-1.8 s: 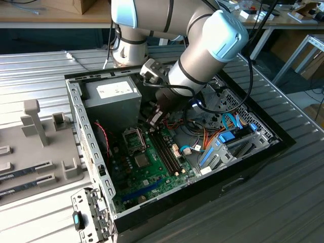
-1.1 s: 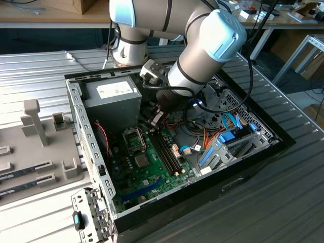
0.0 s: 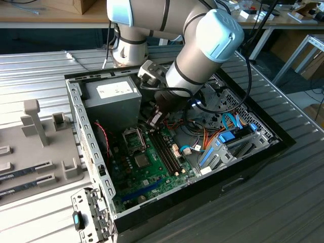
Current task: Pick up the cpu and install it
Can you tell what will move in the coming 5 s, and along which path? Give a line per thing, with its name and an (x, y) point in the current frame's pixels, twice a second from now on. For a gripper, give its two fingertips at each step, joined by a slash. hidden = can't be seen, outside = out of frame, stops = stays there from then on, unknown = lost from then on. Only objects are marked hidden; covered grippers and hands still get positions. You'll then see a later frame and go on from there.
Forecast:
gripper: (148, 126)/(148, 126) (145, 126)/(145, 127) (144, 126)/(144, 126) (143, 127)/(143, 127) (142, 128)/(142, 128) (141, 128)/(141, 128) (140, 129)/(140, 129) (141, 129)/(141, 129) (141, 126)/(141, 126) stops

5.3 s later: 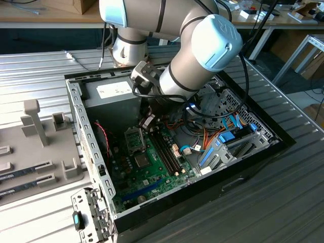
gripper: (141, 125)/(141, 125) (142, 124)/(142, 125) (142, 125)/(142, 125) (143, 126)/(143, 127) (144, 128)/(144, 128) (144, 128)/(144, 128) (144, 127)/(144, 127) (145, 127)/(145, 127) (145, 128)/(145, 128) (146, 128)/(146, 129) (147, 130)/(147, 130)

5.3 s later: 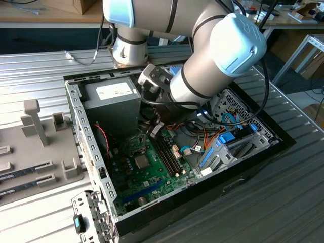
metal CPU socket cover: (137, 143) (137, 145) (140, 155) (141, 161) stops
metal CPU socket lever: (145, 141) (146, 143) (148, 148) (149, 150) (149, 149) (148, 147) (147, 145) stops
gripper: (147, 131)/(147, 131) (149, 134)/(149, 135) (152, 140)/(152, 140) (153, 143)/(153, 143) (152, 141)/(152, 141) (150, 138)/(150, 138) (151, 133)/(150, 133) (146, 129)/(146, 129) (147, 128)/(147, 128) (146, 125)/(146, 125) (141, 125)/(141, 125)

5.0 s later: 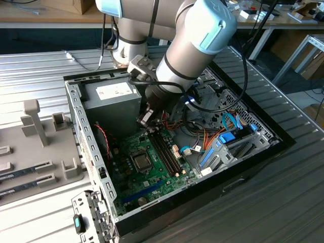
gripper: (141, 125)/(141, 125) (141, 126)/(141, 126) (141, 127)/(141, 127) (143, 131)/(143, 131) (145, 136)/(145, 137) (146, 138)/(146, 138) (147, 136)/(147, 136) (148, 135)/(148, 135) (149, 137)/(149, 137) (149, 139)/(149, 139) (151, 140)/(151, 140)

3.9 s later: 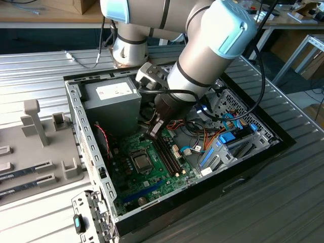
metal CPU socket lever: (146, 144) (147, 144) (147, 145) (147, 146) (148, 147) (148, 148) (149, 150) (149, 151) (149, 152) stops
gripper: (149, 136)/(149, 136) (149, 138)/(149, 138) (151, 139)/(150, 140) (151, 140)/(151, 141) (151, 143)/(151, 143) (151, 147)/(151, 147) (152, 149)/(152, 149) (152, 152)/(151, 152) (151, 153)/(151, 153) stops

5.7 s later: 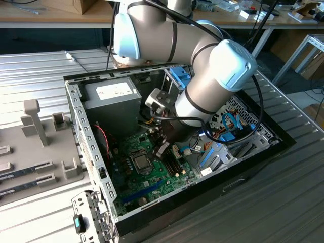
gripper: (153, 157)/(153, 157) (153, 157)/(153, 157) (154, 157)/(154, 157) (154, 158)/(154, 158) (155, 160)/(155, 160) (155, 161)/(155, 162) (155, 162)/(155, 162) (156, 162)/(156, 162) (157, 162)/(157, 163) (157, 163)/(157, 163) (158, 159)/(158, 160)

